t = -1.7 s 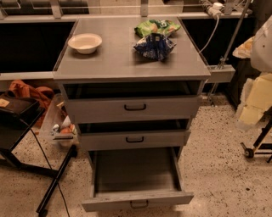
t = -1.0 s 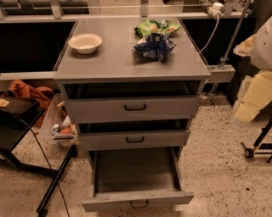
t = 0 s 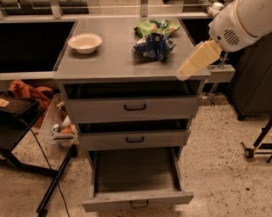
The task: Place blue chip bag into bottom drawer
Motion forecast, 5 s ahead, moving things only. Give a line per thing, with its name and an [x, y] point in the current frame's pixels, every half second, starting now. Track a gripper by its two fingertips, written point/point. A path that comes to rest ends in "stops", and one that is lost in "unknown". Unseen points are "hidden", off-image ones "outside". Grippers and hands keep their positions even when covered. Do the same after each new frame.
robot gripper: [181, 78]/[210, 26] [180, 77]/[210, 26] [175, 70]/[203, 24] [166, 61]/[193, 23] [158, 52]/[183, 21] [149, 50]/[174, 21] [141, 48]/[165, 22] [134, 48]/[157, 23] [133, 50]/[153, 25] [131, 51]/[151, 28] [129, 53]/[148, 29]

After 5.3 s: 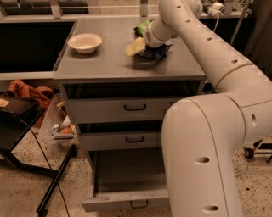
blue chip bag: [153, 47] [148, 47] [143, 46] [143, 46] [144, 50] [145, 57] [145, 64] [137, 81] [131, 93] [129, 126] [125, 160]
robot gripper: [127, 54]/[146, 31] [128, 53]/[142, 35] [132, 50]/[138, 41] [133, 47]/[139, 40] [134, 51]/[140, 45] [135, 59]/[140, 53] [136, 67]/[140, 61] [127, 84]/[131, 77] [122, 97]/[126, 89] [123, 131]/[127, 123] [121, 165]/[124, 158]

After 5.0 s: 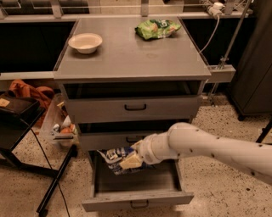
blue chip bag: [125, 160] [117, 169] [113, 172] [111, 172] [108, 173] [108, 174] [110, 175] [113, 176] [116, 175] [116, 180] [115, 181]
robot gripper: [121, 165]/[124, 158] [112, 174]/[116, 166] [109, 177]/[112, 169] [108, 176]/[111, 169] [103, 179]/[107, 171] [103, 178]/[106, 171] [105, 178]/[108, 171] [109, 180]/[112, 173] [113, 179]/[116, 172] [111, 184]/[119, 165] [112, 191]/[124, 161]

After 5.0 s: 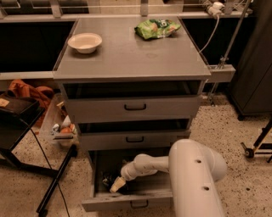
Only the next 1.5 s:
robot gripper: [112, 191]/[124, 161] [118, 192]/[128, 162] [126, 194]/[136, 163] [135, 197]/[147, 165]

